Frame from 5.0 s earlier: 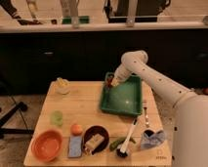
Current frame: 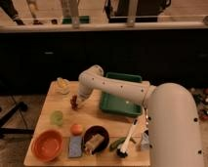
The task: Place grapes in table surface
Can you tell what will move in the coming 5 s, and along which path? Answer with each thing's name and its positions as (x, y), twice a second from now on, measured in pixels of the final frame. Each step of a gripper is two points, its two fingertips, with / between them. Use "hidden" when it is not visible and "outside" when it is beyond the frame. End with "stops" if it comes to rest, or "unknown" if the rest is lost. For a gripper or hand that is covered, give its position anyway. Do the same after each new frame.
bunch of red grapes: (77, 102) (78, 103) (78, 103) (79, 103) (80, 104) (80, 104) (80, 104) (80, 104) (80, 104) (81, 105) (83, 108)
robot's right gripper: (78, 102)/(79, 101) (79, 103)/(79, 102) (80, 104)/(80, 103) (80, 104)/(81, 103) (81, 105)/(82, 104) (81, 105)/(82, 104) (82, 106)/(82, 105) (82, 107)/(83, 105) (80, 111)/(85, 100) (79, 113)/(86, 97) (79, 113)/(86, 96)

